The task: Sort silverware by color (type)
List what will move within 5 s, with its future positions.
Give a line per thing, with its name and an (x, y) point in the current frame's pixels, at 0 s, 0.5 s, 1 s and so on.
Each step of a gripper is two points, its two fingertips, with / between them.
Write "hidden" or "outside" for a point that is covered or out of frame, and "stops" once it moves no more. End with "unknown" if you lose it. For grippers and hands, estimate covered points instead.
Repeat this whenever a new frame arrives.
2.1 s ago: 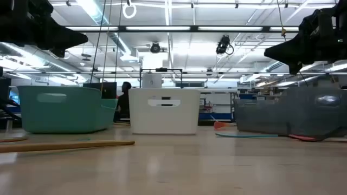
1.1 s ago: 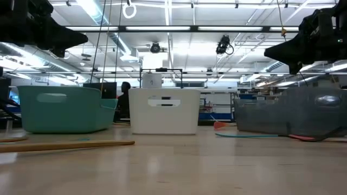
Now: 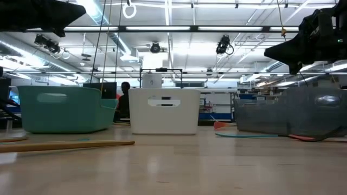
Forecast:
robot's left gripper: (85, 10)/(84, 8) (85, 12)/(84, 9) (84, 3)/(83, 0) (95, 21)/(95, 19) (108, 31)/(109, 29) (109, 34)/(110, 32) (110, 37)/(112, 31) (115, 46)/(117, 41) (115, 45)/(117, 40) (116, 42)/(118, 37) (116, 41)/(118, 36)
robot's right gripper: (265, 52)/(264, 55) (266, 36)/(265, 40) (266, 33)/(265, 38) (252, 46)/(253, 49) (242, 57)/(244, 59) (230, 64)/(232, 66) (225, 71)/(227, 73) (216, 76)/(218, 78) (219, 84)/(221, 87) (248, 107)/(248, 109) (273, 133)/(271, 133)

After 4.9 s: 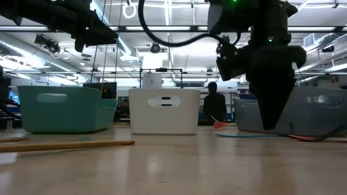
black fork with teal handle: (281, 136) (281, 136) (279, 128) (276, 121) (271, 104) (267, 83) (279, 76) (263, 74) (240, 73) (196, 60) (171, 73)
robot's left gripper: (116, 41)/(118, 36) (116, 41)/(118, 36) (116, 40)/(119, 35) (116, 40)/(119, 35) (116, 40)/(119, 35) (116, 40)/(119, 35) (116, 40)/(119, 35) (116, 40)/(119, 35) (116, 40)/(119, 35) (116, 40)/(118, 35) (109, 42)/(110, 37)
robot's right gripper: (269, 129)/(267, 129) (281, 137)/(279, 137) (280, 145)/(279, 144) (273, 127)/(273, 127) (267, 105)/(267, 106) (262, 83)/(262, 83) (272, 78)/(272, 78) (281, 81)/(281, 81) (238, 73)/(239, 74) (190, 59)/(190, 59) (165, 70)/(166, 70)

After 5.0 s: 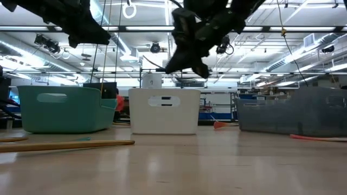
black fork with teal handle: (171, 73) (160, 92) hidden hidden hidden hidden hidden hidden hidden hidden hidden
white plastic bin: (164, 111) (164, 111) (168, 111) (171, 111) stops
robot's left gripper: (109, 42)/(110, 37) (107, 43)/(108, 38) (106, 44)/(108, 39) (106, 43)/(106, 37) (100, 39)/(96, 30) (72, 62)/(65, 49) (64, 51)/(56, 33) (26, 77)/(25, 58) outside outside outside
robot's right gripper: (165, 70)/(166, 70) (163, 93)/(164, 93) (171, 101)/(172, 102) (165, 88)/(172, 94) (163, 50)/(167, 57) (166, 40)/(168, 46) (178, 60)/(180, 64) (193, 74)/(193, 76) (201, 84)/(198, 83) (205, 85)/(202, 84) (203, 81)/(200, 81)

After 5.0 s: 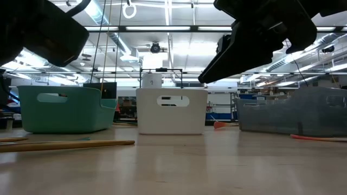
wooden fork: (49, 146) (42, 144) (44, 136) (107, 86) (170, 42) (183, 30) (195, 22) (205, 29) (215, 36) (237, 50) (268, 62)
robot's left gripper: outside outside outside (109, 90)/(110, 89) (169, 52)/(171, 52) (195, 35)/(196, 34) (197, 30)/(199, 29) (197, 31)/(201, 30) (183, 26)/(193, 23) (171, 29)/(177, 30) (201, 23)/(201, 19)
robot's right gripper: (203, 81)/(200, 81) (203, 80)/(200, 80) (206, 79)/(201, 80) (195, 47)/(195, 54) (190, 23)/(192, 31) (188, 22)/(192, 29) (189, 22)/(189, 23) (190, 26)/(190, 26) (199, 37)/(200, 38) (230, 59)/(230, 59) (266, 67)/(266, 68)

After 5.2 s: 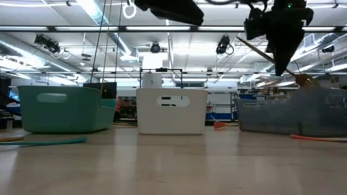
wooden fork: (281, 66) (286, 77) (291, 90) (295, 104) (294, 116) stops
robot's left gripper: (201, 21)/(202, 16) (176, 9)/(173, 1) (147, 6)/outside (139, 2)/outside (139, 6)/outside (130, 18)/(127, 12) (115, 21)/(111, 10) (90, 24)/(81, 9) (105, 55)/(103, 50) (116, 77)/(118, 73) (129, 87)/(131, 85)
robot's right gripper: (279, 75)/(279, 75) (289, 84)/(289, 85) (293, 98)/(292, 98) (300, 110)/(300, 110) (301, 106)/(301, 108) (287, 94)/(286, 96) (234, 76)/(235, 77) (216, 73)/(217, 74) (210, 87)/(211, 88) (190, 72)/(192, 74) (185, 64)/(187, 66)

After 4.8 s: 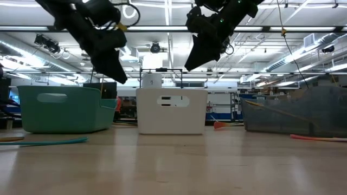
black fork with dark handle: (132, 123) (132, 123) (132, 123) (132, 123) (132, 123) (130, 123) (130, 116) (130, 113) (133, 103) (138, 94) (142, 91)
robot's left gripper: (125, 83)/(127, 80) (130, 95)/(131, 93) (132, 109)/(132, 108) (130, 118)/(130, 118) (127, 123)/(127, 125) (127, 123)/(126, 124) (127, 116)/(127, 116) (128, 114)/(128, 114) (137, 98)/(137, 98) (144, 94)/(143, 94) (154, 83)/(154, 83)
robot's right gripper: (186, 67)/(188, 69) (180, 53)/(183, 56) (183, 50)/(186, 54) (184, 54)/(187, 58) (181, 50)/(185, 54) (181, 50)/(185, 55) (182, 51)/(186, 56) (182, 52)/(186, 56) (182, 52)/(186, 56) (182, 52)/(186, 56) (184, 54)/(187, 58)

